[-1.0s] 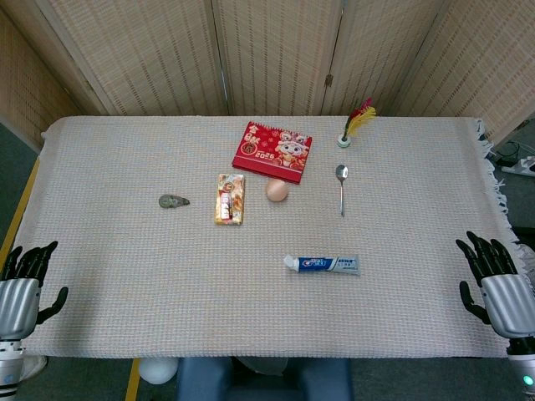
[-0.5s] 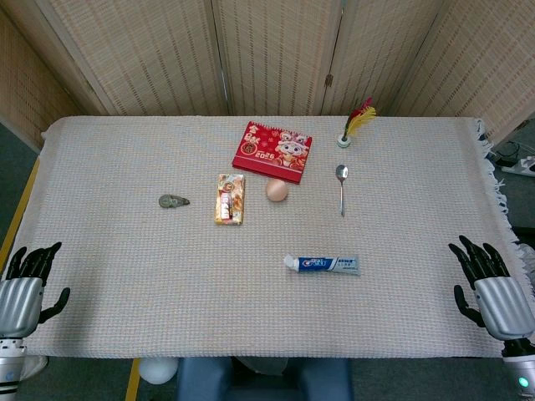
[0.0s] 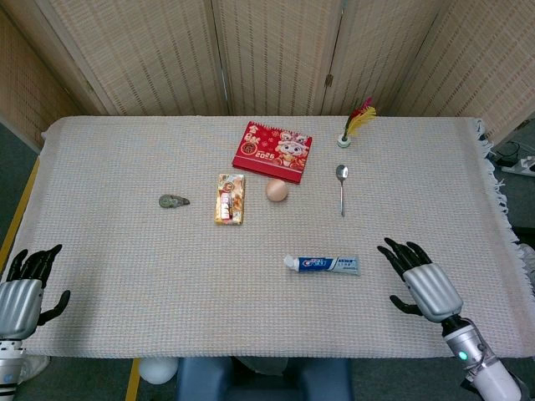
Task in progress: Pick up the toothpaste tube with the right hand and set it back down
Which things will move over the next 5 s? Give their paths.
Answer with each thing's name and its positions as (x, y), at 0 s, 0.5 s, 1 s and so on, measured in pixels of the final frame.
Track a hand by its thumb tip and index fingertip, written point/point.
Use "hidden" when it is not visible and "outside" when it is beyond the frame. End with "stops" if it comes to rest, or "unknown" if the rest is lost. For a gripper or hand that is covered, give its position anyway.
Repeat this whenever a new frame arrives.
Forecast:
blue toothpaste tube: (324, 265) (324, 265) (324, 265) (324, 265) (319, 264) (293, 260) (271, 258) (264, 255) (262, 252) stops
left robot hand: (68, 292)/(61, 246) (62, 295)/(54, 248) (61, 296)/(53, 249) (59, 296)/(53, 250) (63, 292)/(56, 246) (105, 274)/(111, 232) (164, 277)/(188, 250) (189, 282)/(218, 257) (193, 276)/(222, 251) (188, 274)/(215, 249) (185, 275)/(209, 246)
right robot hand: (391, 297)/(378, 247) (334, 286)/(313, 241) (322, 275)/(308, 246) (321, 272)/(309, 251) (317, 272)/(307, 252) (295, 267)/(282, 248) (271, 267)/(252, 246) (263, 265)/(244, 243) (262, 262)/(243, 239) (259, 261)/(242, 237) (256, 261)/(240, 238)

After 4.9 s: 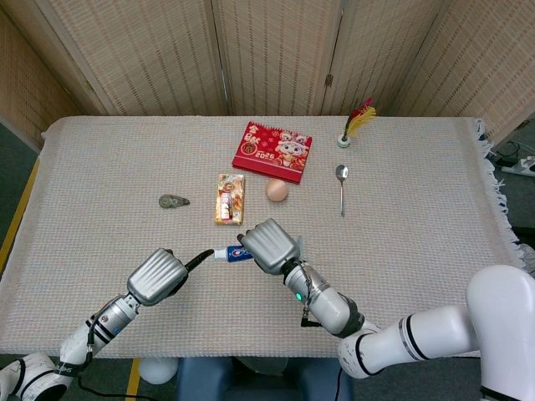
blue toothpaste tube: (258, 251) (261, 253) (245, 263) (212, 266) (200, 265) (199, 265) (200, 264) (211, 265) (238, 265) (267, 262) (263, 259)
left robot hand: (187, 275)/(213, 251) (176, 275)/(194, 229) (163, 254)/(181, 207) (167, 251)/(188, 201) (186, 263)/(205, 206) (193, 264)/(210, 206) (196, 265)/(210, 204) (184, 258)/(196, 199) (174, 252)/(182, 197) (164, 248)/(168, 197) (159, 246)/(160, 196)
right robot hand: (255, 261)/(238, 237) (260, 261)/(246, 240) (248, 271)/(237, 250) (217, 274)/(208, 253) (202, 273)/(193, 252) (198, 272)/(190, 252) (199, 272)/(192, 252) (214, 273)/(205, 252) (242, 273)/(230, 252) (276, 270)/(257, 245) (283, 267)/(256, 233)

